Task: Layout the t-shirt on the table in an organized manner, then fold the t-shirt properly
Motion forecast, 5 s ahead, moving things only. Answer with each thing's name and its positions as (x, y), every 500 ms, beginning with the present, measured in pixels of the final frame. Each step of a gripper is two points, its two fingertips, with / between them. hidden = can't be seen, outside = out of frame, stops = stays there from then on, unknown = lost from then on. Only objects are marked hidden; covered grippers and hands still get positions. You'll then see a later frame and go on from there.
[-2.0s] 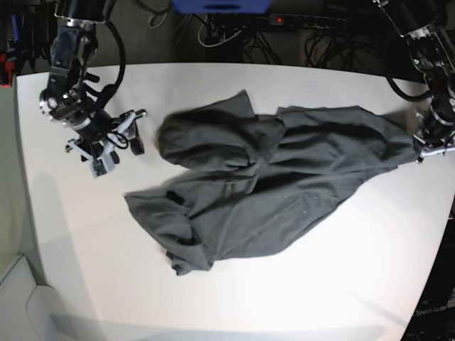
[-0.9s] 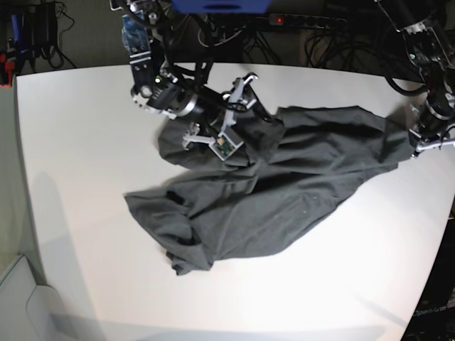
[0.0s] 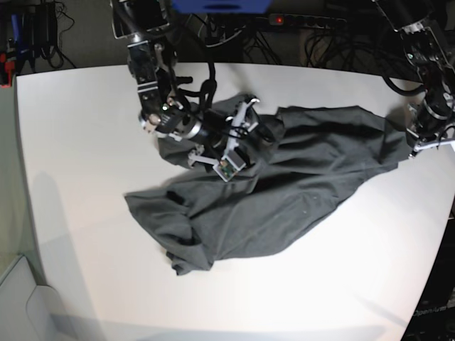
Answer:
robot's right gripper: (271, 140)/(249, 160) (263, 152)/(259, 156) (179, 190)/(175, 192) (143, 177)/(139, 179) (225, 177)/(208, 194) (247, 175)/(231, 194) (240, 171)/(226, 189) (216, 170)/(215, 171) (202, 175)/(201, 176) (241, 141)/(225, 164) (241, 152)/(227, 171)

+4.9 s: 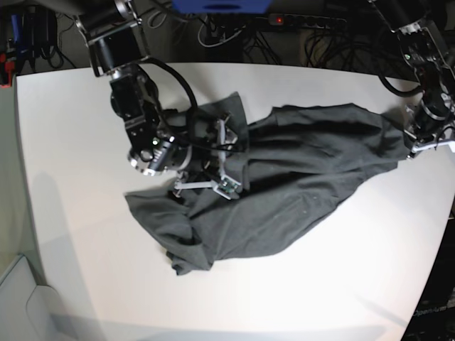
dark grey t-shirt: (259, 178) (260, 179) (260, 180) (257, 180) (257, 180) (257, 180) (257, 180) (257, 180) (251, 180) (238, 180) (232, 180)
robot's left gripper: (412, 148)/(412, 149) (412, 148)/(412, 149) (413, 147)/(412, 148) (415, 150)/(415, 151) (416, 147)/(410, 158) (418, 136)/(407, 156) (418, 134)/(407, 155) (418, 132)/(406, 153) (417, 130)/(406, 150) (417, 129)/(406, 150) (412, 156)/(403, 178)
robot's right gripper: (242, 150)/(226, 172) (232, 163)/(231, 164) (160, 207)/(159, 208) (72, 250)/(70, 250) (162, 189)/(160, 191) (194, 177)/(175, 189) (195, 172)/(177, 182) (178, 181)/(159, 189) (183, 182)/(176, 185) (144, 218)/(142, 219) (148, 217)/(146, 218)

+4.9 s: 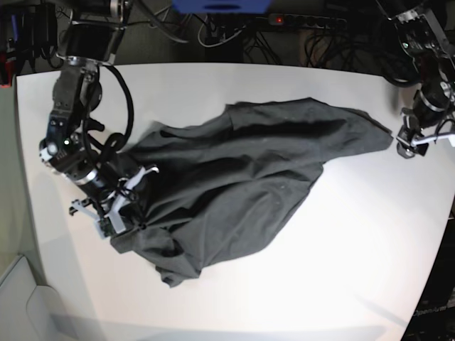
dark grey t-shirt: (232, 180) (232, 180) (232, 180) (232, 180) (232, 180) (243, 175) (257, 169) (265, 162) (264, 159) (257, 159) (250, 159)
robot's left gripper: (416, 135)/(405, 156) (344, 207)/(334, 219) (324, 194)/(300, 210) (331, 187)/(302, 201) (318, 179)/(301, 187) (321, 182)/(320, 182) (377, 170)/(376, 171) (404, 146)/(403, 147) (400, 148)/(399, 149) (399, 147)/(399, 148) (405, 136)/(393, 145)
robot's right gripper: (144, 222)/(141, 223) (153, 208)/(151, 209) (153, 207)/(151, 209) (152, 208)/(150, 209) (153, 209)/(150, 210) (150, 214)/(148, 214) (144, 236)/(142, 237) (123, 229)/(122, 230) (94, 251)/(92, 251) (86, 258)/(85, 258) (80, 225)/(78, 225)

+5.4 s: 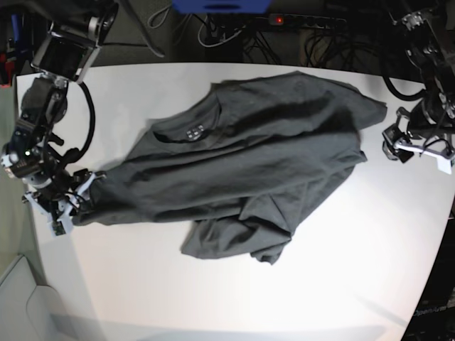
dark grey t-shirt: (242, 162) (242, 162) (242, 162) (242, 162) (245, 161) (251, 157) (256, 155) (251, 156) (247, 157) stops
robot's left gripper: (410, 139)/(390, 154) (365, 208)/(342, 220) (326, 217)/(288, 227) (319, 208)/(293, 216) (325, 200)/(323, 201) (366, 192)/(365, 192) (402, 152)/(401, 153) (397, 158)/(396, 159) (412, 141)/(387, 159) (339, 211)/(322, 220) (334, 195)/(333, 195)
robot's right gripper: (94, 208)/(79, 212) (101, 185)/(77, 190) (99, 182)/(74, 188) (100, 181)/(75, 187) (112, 180)/(88, 189) (175, 154)/(154, 164) (150, 169)/(130, 178) (109, 211)/(86, 220) (167, 150)/(144, 163) (181, 139)/(159, 152) (171, 145)/(166, 149)

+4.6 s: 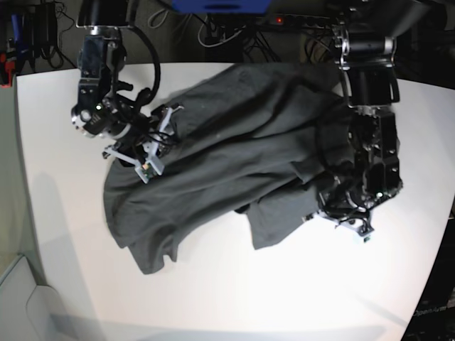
dark grey t-shirt: (246, 158) (247, 158) (253, 157) (258, 157) (258, 157) (260, 158) (261, 159) (261, 159) (260, 162) (259, 166) (259, 166)
robot's left gripper: (326, 211)/(323, 212) (340, 195)/(340, 195) (399, 168)/(399, 168) (429, 189)/(429, 189) (393, 201)/(393, 201) (397, 203)/(397, 203) (420, 203)/(420, 203) (421, 186)/(421, 186) (434, 145)/(434, 145) (431, 134)/(431, 134) (432, 132)/(432, 132)
robot's right gripper: (178, 142)/(161, 152) (171, 143)/(166, 146) (147, 164)/(142, 166) (117, 193)/(111, 195) (146, 161)/(141, 164) (134, 158)/(128, 161) (146, 194)/(141, 197) (182, 221)/(178, 223) (147, 230)/(143, 230) (114, 263)/(108, 263) (165, 194)/(160, 196)

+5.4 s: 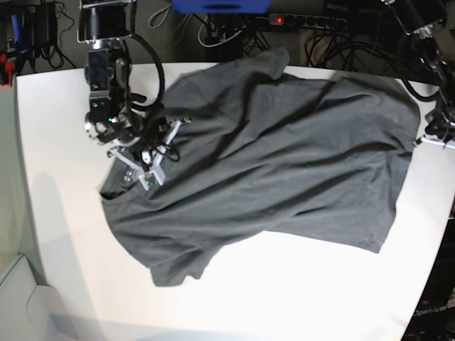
dark grey t-shirt: (259, 166) (241, 180) (227, 183) (227, 183) (225, 184) (219, 188) (213, 192) stops
robot's left gripper: (438, 134)/(438, 134) (424, 128)/(400, 139) (408, 123)/(373, 136) (379, 102)/(346, 118) (366, 113)/(353, 121) (358, 154)/(357, 154) (348, 212)/(347, 214) (358, 168)/(324, 188) (375, 142)/(342, 164) (375, 140)/(342, 159) (364, 152)/(331, 169)
robot's right gripper: (172, 149)/(167, 151) (116, 202)/(111, 202) (120, 207)/(114, 208) (126, 201)/(120, 203) (125, 198)/(119, 199) (128, 186)/(122, 187) (133, 168)/(127, 169) (138, 165)/(133, 167) (147, 163)/(141, 166) stops

